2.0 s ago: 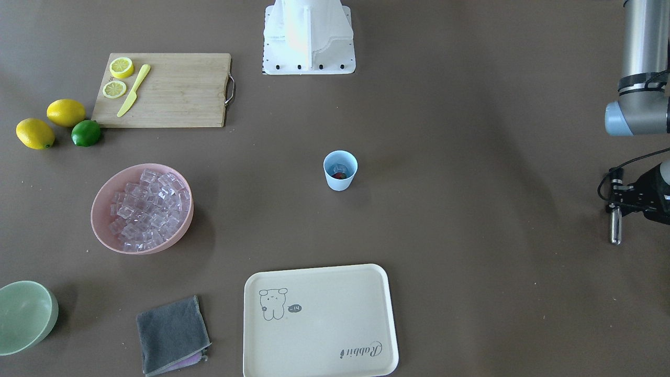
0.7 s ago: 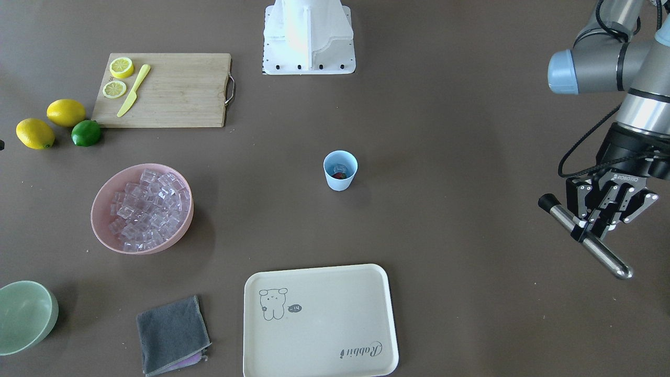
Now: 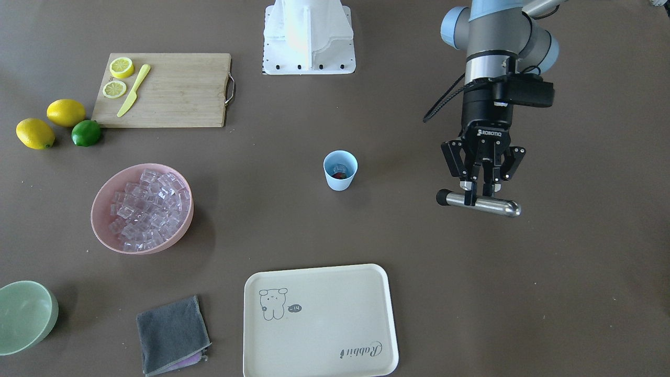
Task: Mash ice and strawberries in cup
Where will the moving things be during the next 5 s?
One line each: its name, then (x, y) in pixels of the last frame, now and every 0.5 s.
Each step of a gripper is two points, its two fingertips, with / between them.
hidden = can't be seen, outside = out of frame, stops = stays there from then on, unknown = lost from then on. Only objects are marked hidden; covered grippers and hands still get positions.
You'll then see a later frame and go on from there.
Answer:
steel muddler with black tip: (478, 203) (416, 181) (360, 160) (355, 159) (351, 157) (349, 156) (350, 158) (350, 159) (351, 159) (351, 159) (417, 186)
robot's left gripper: (487, 211)/(472, 210) (400, 183)/(385, 181) (367, 166)/(353, 164) (363, 167)/(350, 165) (356, 158)/(344, 156) (356, 162)/(344, 160) (357, 158)/(344, 157) (358, 162)/(345, 160) (358, 165)/(346, 163) (358, 164)/(345, 163) (382, 178)/(367, 176)

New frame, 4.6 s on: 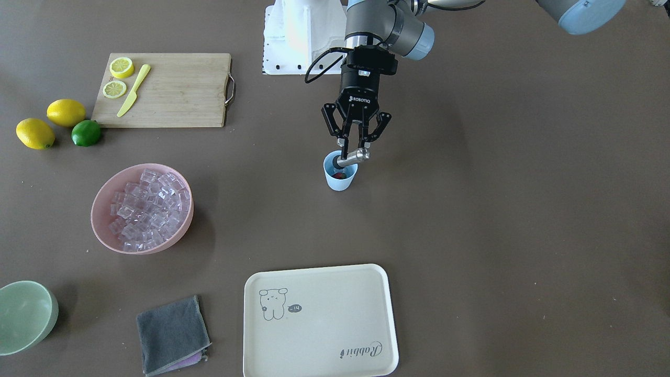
steel muddler with black tip: (351, 159) (436, 194) (504, 212) (546, 203) (587, 194) (603, 188) (605, 185) (598, 188) (592, 190) stops
robot's left gripper: (358, 163)/(346, 161) (400, 193)/(386, 191) (547, 220)/(534, 218) (608, 198)/(596, 196) (603, 198)/(591, 196) (609, 192)/(598, 191) (611, 190)/(600, 189) (615, 194)/(588, 191) outside/(635, 192) outside outside

